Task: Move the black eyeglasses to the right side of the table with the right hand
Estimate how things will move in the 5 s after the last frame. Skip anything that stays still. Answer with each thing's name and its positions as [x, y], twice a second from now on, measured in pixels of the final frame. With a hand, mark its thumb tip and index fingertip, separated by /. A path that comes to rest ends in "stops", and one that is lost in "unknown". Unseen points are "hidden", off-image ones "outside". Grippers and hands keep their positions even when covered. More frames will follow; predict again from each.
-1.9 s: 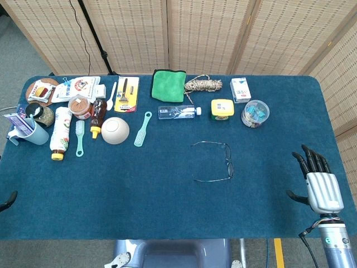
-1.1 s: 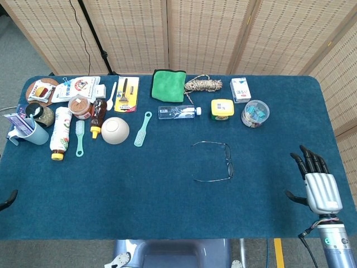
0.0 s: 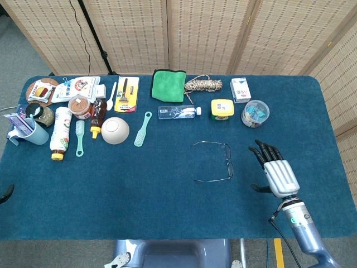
black eyeglasses: [216, 162] [216, 162] [216, 162] [216, 162] [216, 162] [216, 162] [219, 166] [227, 171] [237, 176] stops
right robot hand: [252, 185]/[249, 147] [234, 188]/[226, 149] [224, 192]/[214, 152] [221, 184]/[213, 145] [220, 178]/[211, 139] [221, 176]/[210, 141] [230, 175]/[221, 141] [243, 173]/[234, 139] [252, 172]/[244, 137] [257, 178]/[246, 142] [265, 184]/[253, 152]

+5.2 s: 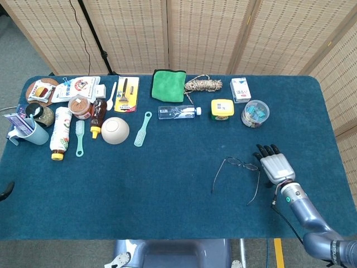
black eyeglasses: [238, 176] [238, 176] [236, 175] [234, 178] [234, 182] [234, 176] [230, 162] [230, 161] [232, 167] stops
right robot hand: [266, 186]/[253, 154] [263, 186]/[249, 155] [258, 185]/[244, 159] [252, 181]/[241, 164] [248, 178]/[242, 164] [250, 174]/[246, 160] [253, 174]/[248, 155] [255, 174]/[249, 153] [254, 174]/[249, 153] [244, 177]/[238, 154] [223, 187]/[214, 162]

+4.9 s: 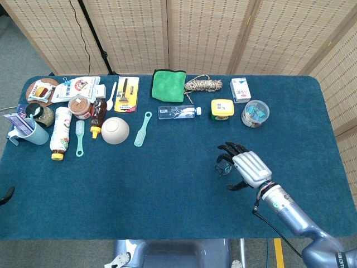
black eyeglasses: [231, 166] [231, 166] [232, 167] [232, 168] [233, 169] [232, 169] [232, 169] [234, 170] [238, 173] [243, 177] [243, 179]
right robot hand: [227, 187]/[218, 162] [211, 185]/[201, 160] [208, 182]/[199, 159] [217, 193]/[207, 171] [226, 200]/[217, 178] [223, 186]/[214, 163] [209, 200]/[197, 178] [221, 203]/[211, 180] [237, 202]/[228, 179] [247, 202]/[239, 179] [248, 201]/[239, 175]

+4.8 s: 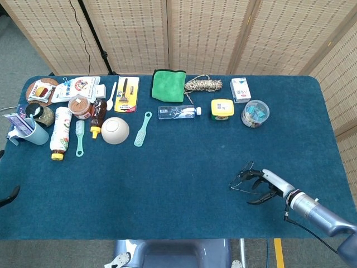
right robot hand: [248, 203]/[240, 180] [248, 198]/[238, 167] [243, 195]/[230, 164] [246, 194]/[234, 164] [250, 196]/[239, 167] [250, 195]/[242, 173] [250, 191]/[245, 175] [249, 186]/[246, 174] [251, 185]/[247, 169] [256, 183]/[252, 162] [269, 177]/[267, 149]
left robot hand: [18, 186]/[3, 151] [16, 184]/[0, 149] [14, 182]/[0, 148] [14, 182]/[0, 148] [14, 182]/[0, 149] [14, 183]/[0, 149] [13, 183]/[0, 150] [11, 185]/[0, 151] [11, 185]/[0, 152] [11, 187]/[0, 153] [8, 192]/[0, 159]

